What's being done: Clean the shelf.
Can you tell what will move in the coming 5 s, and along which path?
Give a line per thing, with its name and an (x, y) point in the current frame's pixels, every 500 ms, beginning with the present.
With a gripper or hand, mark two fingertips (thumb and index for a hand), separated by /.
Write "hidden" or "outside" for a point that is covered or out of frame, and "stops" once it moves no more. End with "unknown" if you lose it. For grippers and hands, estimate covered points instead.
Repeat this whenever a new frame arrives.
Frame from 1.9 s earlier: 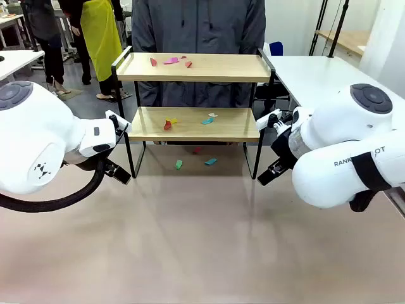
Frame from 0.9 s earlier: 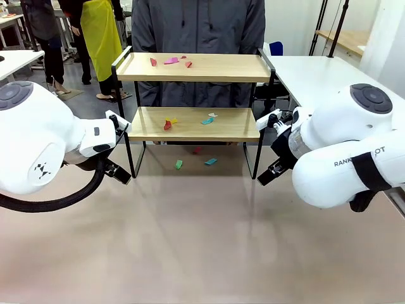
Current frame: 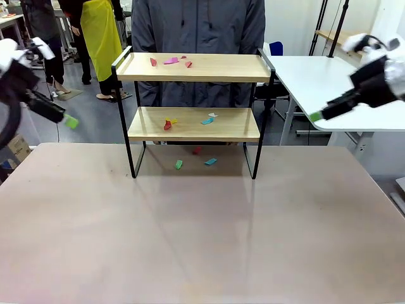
turquoise microfiber duster: hidden hidden hidden hidden hidden hidden hidden (157, 95) (143, 91) (129, 87) (114, 83)
robot's left gripper: (72, 126)/(63, 114) (67, 132)/(65, 117) (61, 132)/(59, 117) (57, 123)/(58, 108) (47, 125)/(55, 111) (45, 126)/(54, 113) (45, 125)/(54, 113) (37, 119)/(49, 106) (30, 114)/(44, 101) stops
robot's right gripper: (333, 107)/(316, 117) (352, 117)/(343, 129) (351, 117)/(340, 128) (360, 102)/(354, 112) (355, 110)/(354, 119) (360, 107)/(358, 116) stops

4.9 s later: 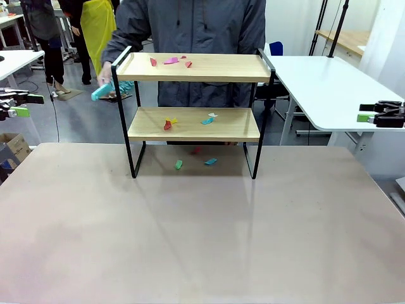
turquoise microfiber duster: (118, 84) (101, 79) (103, 80) (99, 77) (100, 76) (100, 76) (101, 76) (101, 77) (99, 77) stops
hand on the left: (107, 83)/(102, 88) (86, 82)/(80, 89) (88, 84)/(82, 89) (84, 82)/(78, 88) (85, 82)/(79, 88) (86, 83)/(80, 89) (87, 84)/(81, 89) (87, 84)/(81, 89) (85, 84)/(80, 90) stops
robot's left gripper: (31, 115)/(45, 103) (31, 115)/(45, 103) (31, 115)/(45, 103) (31, 115)/(45, 103) (30, 87)/(39, 76) (50, 69)/(37, 55) (79, 95)/(59, 82) (79, 87)/(59, 74) (93, 93)/(67, 84) (88, 99)/(62, 92) (85, 104)/(78, 103)

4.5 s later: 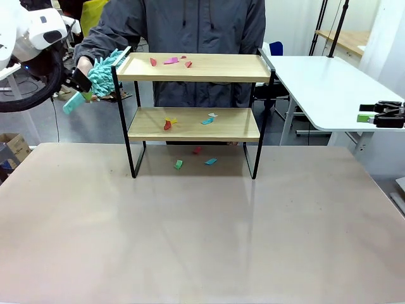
turquoise microfiber duster: (99, 79) (98, 79) (97, 79) (97, 79) (82, 85) (67, 90) (44, 109) (25, 154) (28, 189) (28, 194) (28, 194)
hand on the left: (84, 85)/(80, 91) (83, 86)/(79, 92) (82, 87)/(78, 92) (81, 87)/(78, 93) outside outside outside outside outside outside (185, 101)/(180, 113)
robot's left gripper: (88, 99)/(62, 92) (85, 104)/(78, 103) (85, 104)/(77, 102) (81, 103)/(77, 103) (82, 104)/(78, 103) (72, 105)/(68, 104) outside outside outside outside outside

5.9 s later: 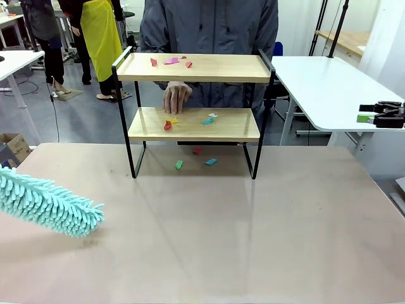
turquoise microfiber duster: (28, 194) (37, 186) (47, 177) (124, 162) (175, 150) (189, 142) (208, 132) (222, 126) (233, 123) (240, 125) (235, 126)
hand on the left: (186, 101)/(180, 113) (185, 101)/(180, 113) (185, 101)/(180, 113) (185, 102)/(181, 105) outside outside outside outside outside outside outside
robot's left gripper: outside outside outside (50, 160)/(51, 156) (122, 161)/(119, 158) (130, 160)/(127, 157) (178, 153)/(173, 152) (205, 151)/(200, 151) (226, 146)/(221, 146) (236, 151)/(232, 152) (231, 153)/(227, 154)

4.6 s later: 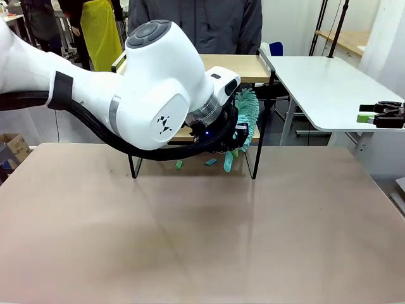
turquoise microfiber duster: (240, 126) (234, 125) (186, 125) (140, 124) (129, 123) (146, 118) (175, 131) (133, 163) (81, 192) (63, 200) (63, 199)
red paper scrap: hidden hidden hidden (121, 169) (121, 176) (121, 178) (121, 178) hidden (121, 178) stops
robot's left gripper: (236, 153)/(231, 153) (226, 153)/(222, 154) (182, 154)/(178, 154) (126, 152)/(121, 153) (119, 149)/(114, 149) (134, 144)/(129, 144) (140, 154)/(137, 153) (74, 170)/(75, 167) outside outside outside

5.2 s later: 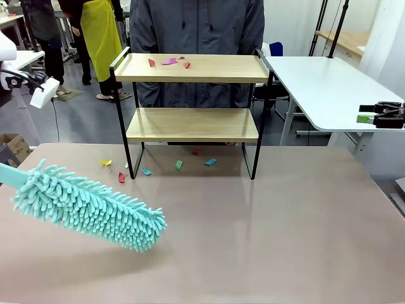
turquoise microfiber duster: (63, 199) (63, 199) (63, 199) (63, 199) (63, 199) (78, 178) (123, 119) (191, 34) (221, 3) (225, 8) (221, 3)
hand on the right: outside outside (208, 35)/(209, 47) (208, 47)/(209, 58) (208, 47)/(209, 58) (208, 47)/(209, 58) (211, 56)/(212, 67) (223, 99)/(225, 108) outside outside outside
robot's left gripper: outside outside outside outside outside outside (27, 100)/(29, 99) outside outside (219, 11)/(212, 12) (228, 23)/(222, 23)

